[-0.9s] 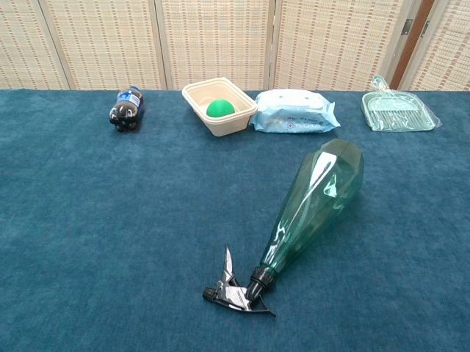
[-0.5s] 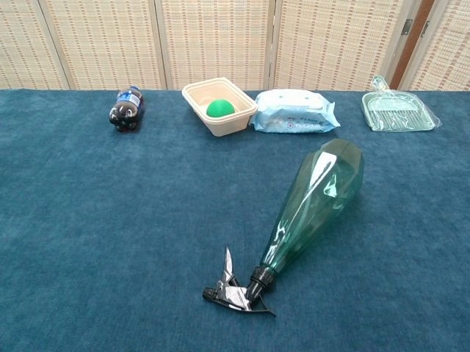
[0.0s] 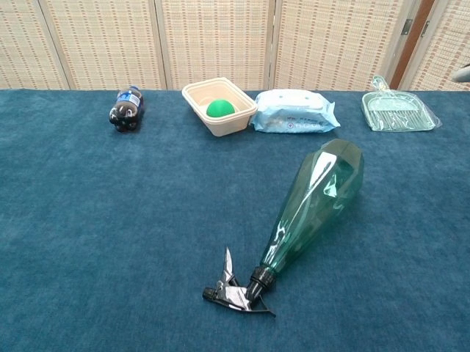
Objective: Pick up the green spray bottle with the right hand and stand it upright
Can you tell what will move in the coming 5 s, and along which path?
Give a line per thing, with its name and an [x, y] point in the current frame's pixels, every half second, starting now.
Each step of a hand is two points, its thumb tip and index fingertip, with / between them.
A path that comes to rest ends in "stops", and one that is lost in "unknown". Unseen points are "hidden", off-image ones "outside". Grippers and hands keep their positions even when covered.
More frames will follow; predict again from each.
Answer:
green spray bottle: [302, 216] [302, 216] [302, 216] [302, 216] [302, 216] [302, 216] [302, 216] [304, 215] [321, 182] [368, 119] [399, 100]
five-fingered robot hand: [469, 143]/[452, 77] [431, 182]/[363, 118] [386, 210]/[298, 153] [349, 223]/[264, 173] [333, 236]/[250, 190] [319, 249]/[243, 208] [310, 255]/[243, 221] [306, 254]/[263, 229] [318, 216]/[287, 185] [350, 141]/[338, 96] [391, 86]/[414, 33]

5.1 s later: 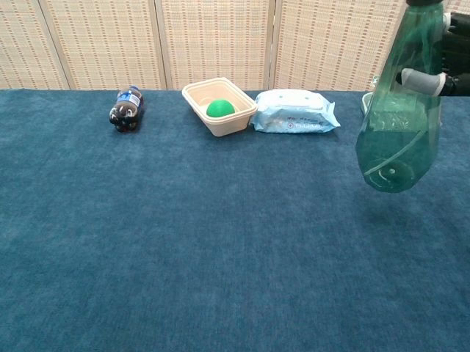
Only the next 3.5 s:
green spray bottle: [404, 99] [402, 121] [396, 132] [395, 138] stops
five-fingered robot hand: [399, 77]/[430, 22] [408, 90]/[439, 65] [399, 106]/[427, 78] [389, 130]/[411, 90] [390, 148]/[410, 95] [418, 147]/[439, 87] [469, 136]/[463, 75] outside

